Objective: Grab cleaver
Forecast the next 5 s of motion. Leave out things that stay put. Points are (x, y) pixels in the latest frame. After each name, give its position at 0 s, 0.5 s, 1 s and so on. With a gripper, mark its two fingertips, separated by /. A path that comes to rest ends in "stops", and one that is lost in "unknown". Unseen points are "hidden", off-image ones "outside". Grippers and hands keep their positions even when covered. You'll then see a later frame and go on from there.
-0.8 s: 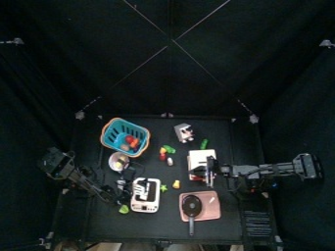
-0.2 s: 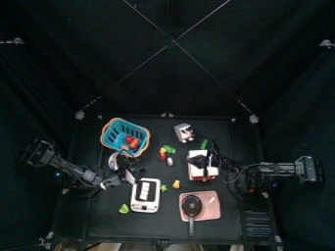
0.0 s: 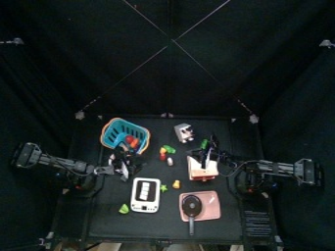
left gripper: (143, 168)/(146, 162) (143, 160)/(138, 149) (135, 162)/(137, 148) stops
right gripper: (186, 153)/(186, 151) (182, 148)/(182, 146) (177, 144)/(177, 141) (178, 141)/(176, 137) (181, 141)/(179, 134) (183, 140)/(181, 132) (183, 140)/(181, 132) (184, 139)/(182, 132) (184, 139)/(183, 132) stops

